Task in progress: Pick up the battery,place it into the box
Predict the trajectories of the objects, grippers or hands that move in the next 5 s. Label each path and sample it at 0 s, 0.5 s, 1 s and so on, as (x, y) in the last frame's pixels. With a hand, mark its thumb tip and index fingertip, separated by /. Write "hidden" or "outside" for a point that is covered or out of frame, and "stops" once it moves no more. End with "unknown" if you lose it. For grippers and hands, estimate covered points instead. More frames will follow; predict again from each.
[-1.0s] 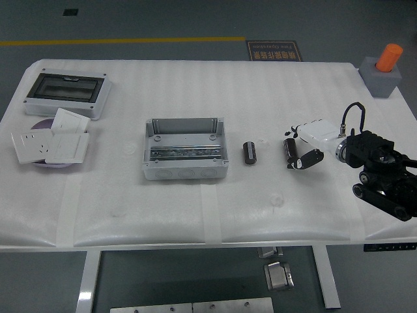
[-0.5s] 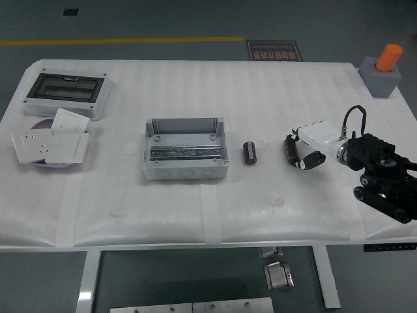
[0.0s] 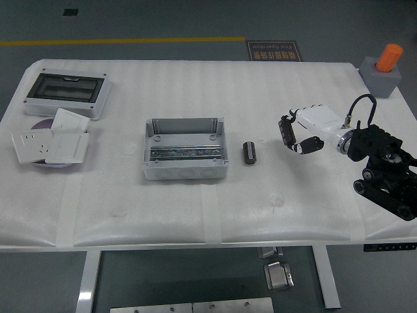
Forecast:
dark cylindrical battery: (287, 132) (236, 124) (197, 133) (196, 144) (193, 157) stops
dark cylindrical battery: (250, 153) (250, 153) (250, 153) (250, 153) (250, 153) (250, 153) (250, 153) (250, 153) (250, 153) (250, 153) (245, 144)
white robot hand: (289, 147)/(283, 118) (239, 140)/(231, 107) (200, 150)/(192, 116) (200, 155)/(195, 114) (216, 160)/(213, 112) (242, 162)/(242, 121) (249, 165)/(251, 134) (246, 167)/(248, 136) (247, 168)/(251, 139) (248, 166)/(251, 140) (245, 156)/(247, 131)

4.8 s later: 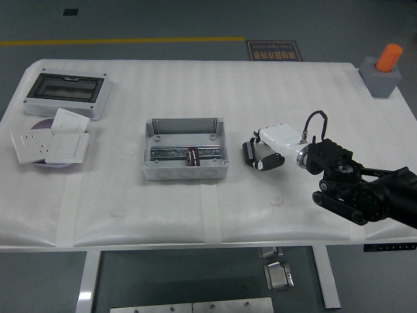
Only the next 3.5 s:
dark cylindrical battery: (193, 157) (193, 157) (193, 157) (191, 158) (184, 160) (180, 162) stops
dark cylindrical battery: (250, 153) (239, 130) (211, 130) (201, 147) (213, 155) (219, 155) stops
white robot hand: (250, 164)/(251, 140) (239, 144)/(241, 117) (212, 145)/(213, 116) (199, 153)/(198, 115) (206, 145)/(208, 95) (235, 124)/(247, 73) (279, 108)/(300, 64) (299, 108)/(323, 70)

